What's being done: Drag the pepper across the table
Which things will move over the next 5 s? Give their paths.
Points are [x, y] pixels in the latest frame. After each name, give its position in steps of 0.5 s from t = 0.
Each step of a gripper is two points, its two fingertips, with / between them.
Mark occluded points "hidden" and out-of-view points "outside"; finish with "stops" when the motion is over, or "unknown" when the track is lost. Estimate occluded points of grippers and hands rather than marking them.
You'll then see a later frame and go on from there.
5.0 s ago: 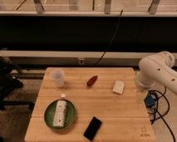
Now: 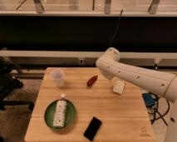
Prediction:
robot's right gripper: [113, 85]/[101, 73] [113, 85]/[100, 74] [113, 86]/[99, 75] [112, 86]/[99, 76] [111, 87]/[97, 78] [110, 87]/[96, 79] [109, 88]/[95, 81] [107, 87]/[93, 80] [102, 85]/[88, 79] [99, 85]/[85, 79] [99, 85]/[85, 80]

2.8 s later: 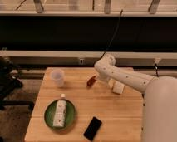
dark red pepper: [92, 81] [92, 81] [92, 81] [92, 81] [92, 81] [92, 81] [93, 82] [94, 84] [95, 87] [95, 92] [94, 95]
robot's right gripper: [110, 88]/[96, 81] [109, 88]/[94, 80] [105, 86]/[91, 79] [100, 85]/[86, 79] [99, 85]/[85, 80] [97, 85]/[87, 82] [94, 84]/[92, 84] [95, 86]/[94, 86] [95, 89]/[94, 89] [94, 94]/[94, 94] [94, 97]/[93, 96]

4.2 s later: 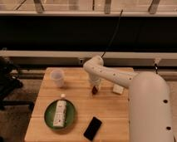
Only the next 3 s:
dark red pepper: [95, 89] [94, 93] [94, 96] [95, 99] [95, 102] [96, 104] [97, 106]
robot's right gripper: [95, 91]/[94, 91] [95, 95]/[94, 95] [94, 98]/[93, 98] [94, 101]/[93, 101] [95, 103]/[94, 103] [96, 105]/[94, 105] [97, 107]/[96, 107]

